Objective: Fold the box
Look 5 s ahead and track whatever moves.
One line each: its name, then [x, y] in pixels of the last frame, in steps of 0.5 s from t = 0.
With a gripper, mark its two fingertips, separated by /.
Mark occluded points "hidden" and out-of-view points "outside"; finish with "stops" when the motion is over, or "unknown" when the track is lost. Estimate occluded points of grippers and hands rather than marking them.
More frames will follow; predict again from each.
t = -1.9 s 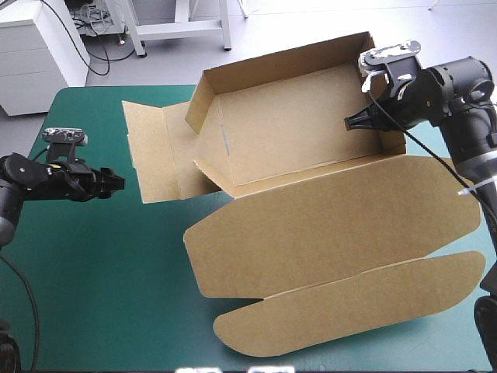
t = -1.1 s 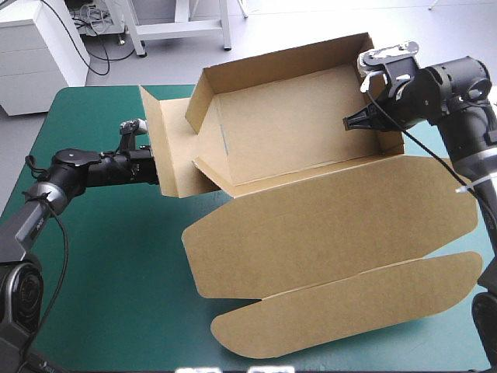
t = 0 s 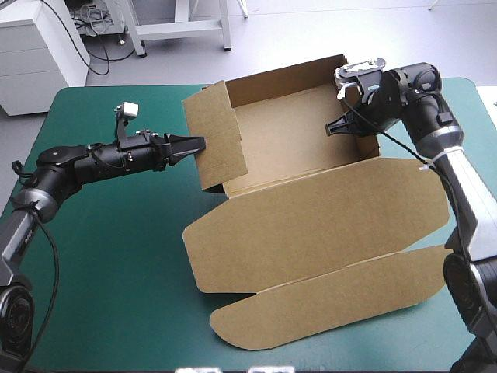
brown cardboard box: [306, 207] [300, 208] [291, 212] [279, 222] [278, 223] [282, 222] [283, 221] [285, 223] [283, 224] [278, 225] [264, 233]
left gripper: [205, 145]/[204, 141] [207, 152]/[206, 147] [206, 157]/[203, 153] [197, 160]/[193, 158] [198, 159]/[193, 157] [205, 157]/[200, 156] [207, 158]/[202, 156] [210, 163]/[205, 161] [208, 164]/[203, 162] [203, 163]/[199, 161] [198, 165]/[193, 163]
right gripper: [356, 134]/[363, 133] [335, 132]/[342, 129] [322, 135]/[329, 132] [318, 149]/[325, 147] [319, 151]/[326, 149] [323, 150]/[329, 148] [324, 149]/[330, 148] [324, 150]/[331, 148] [322, 151]/[329, 150] [319, 153]/[326, 151] [311, 162]/[317, 161]

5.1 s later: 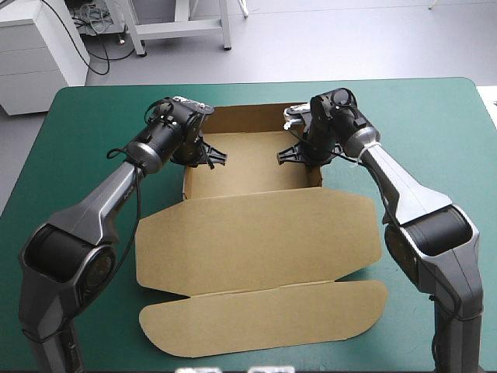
brown cardboard box: [259, 235] [270, 238] [273, 235] [278, 232] [280, 231] [279, 231] [276, 234] [276, 238] [277, 241] [273, 239] [269, 235]
left gripper: [196, 166]/[192, 165] [205, 171]/[201, 169] [209, 175]/[205, 173] [218, 174]/[214, 172] [222, 169]/[218, 167] [223, 166]/[219, 164] [224, 165]/[219, 162] [220, 172]/[215, 169] [217, 177]/[213, 175] [216, 174]/[212, 172] [214, 169]/[210, 167]
right gripper: [308, 166]/[315, 166] [319, 174]/[325, 173] [315, 170]/[320, 168] [309, 161]/[315, 159] [308, 157]/[314, 155] [311, 157]/[317, 156] [317, 163]/[324, 162] [318, 165]/[324, 163] [316, 165]/[322, 164] stops

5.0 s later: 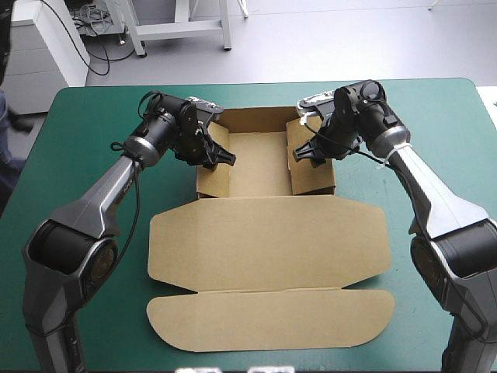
brown cardboard box: [269, 235] [268, 228] [268, 228] [277, 226] [335, 212] [386, 207] [424, 208] stops
left gripper: [214, 169]/[210, 167] [208, 157]/[202, 154] [178, 147]/[169, 143] [132, 247]/[123, 242] [125, 277]/[119, 273] [121, 289]/[116, 286] stops
right gripper: [312, 166]/[318, 165] [312, 145]/[318, 145] [319, 139]/[325, 138] [321, 157]/[327, 156] [393, 151]/[399, 150] [454, 154]/[458, 155] [495, 161]/[495, 162] [495, 150]/[495, 151] outside outside outside

